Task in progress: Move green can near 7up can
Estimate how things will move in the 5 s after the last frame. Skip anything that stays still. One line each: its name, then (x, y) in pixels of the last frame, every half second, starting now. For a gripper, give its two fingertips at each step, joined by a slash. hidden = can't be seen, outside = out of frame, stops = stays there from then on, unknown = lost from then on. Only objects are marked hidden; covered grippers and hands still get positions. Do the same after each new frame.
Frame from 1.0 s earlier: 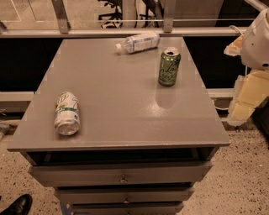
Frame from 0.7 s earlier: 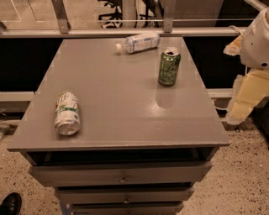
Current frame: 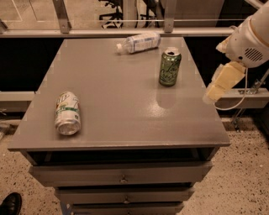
green can: (169, 67) (169, 67) (169, 67) (169, 67) (169, 67) (168, 67) (168, 58) (166, 51) (160, 57) (138, 73) (116, 88)
robot gripper: (207, 100)/(217, 48) (192, 88)/(210, 47) (177, 81)/(200, 50) (167, 75)/(188, 49) (158, 68)/(176, 47) (157, 65)/(166, 50) (157, 55)/(162, 42) (155, 48)/(160, 34) (149, 53)/(154, 39) (127, 70)/(132, 56) (105, 86)/(111, 70)

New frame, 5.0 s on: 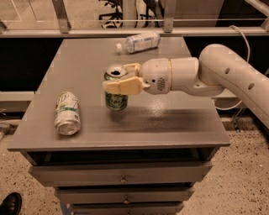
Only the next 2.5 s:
green can: (116, 88) (108, 96) (100, 104) (97, 107) (95, 109) (95, 109)
robot gripper: (105, 86)/(111, 70) (96, 95)/(103, 77) (88, 103)/(95, 85) (86, 111)/(93, 86) (88, 123)/(95, 83) (106, 113)/(113, 72)

